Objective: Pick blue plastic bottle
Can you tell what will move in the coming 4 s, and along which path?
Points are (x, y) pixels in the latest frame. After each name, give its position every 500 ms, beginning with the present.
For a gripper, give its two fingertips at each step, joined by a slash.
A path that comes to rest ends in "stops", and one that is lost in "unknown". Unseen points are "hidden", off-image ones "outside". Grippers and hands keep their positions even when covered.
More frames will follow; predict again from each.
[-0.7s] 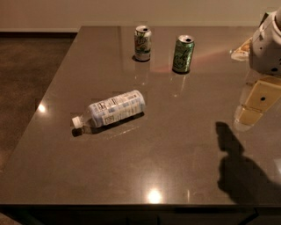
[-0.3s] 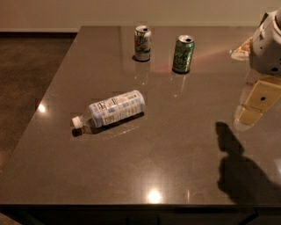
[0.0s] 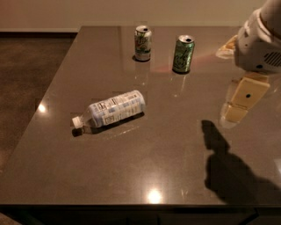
plastic bottle with blue label: (111, 110) (111, 110) (111, 110) (111, 110) (111, 110) (111, 112) (111, 105) (112, 95) (113, 84)
robot gripper: (227, 124)/(218, 54) (192, 115)/(182, 50) (164, 116)/(154, 59) (139, 122)/(130, 75) (127, 128)/(119, 87) (124, 122)/(119, 97) (123, 113)/(119, 93) (124, 103)/(119, 83) (125, 93)/(119, 73)

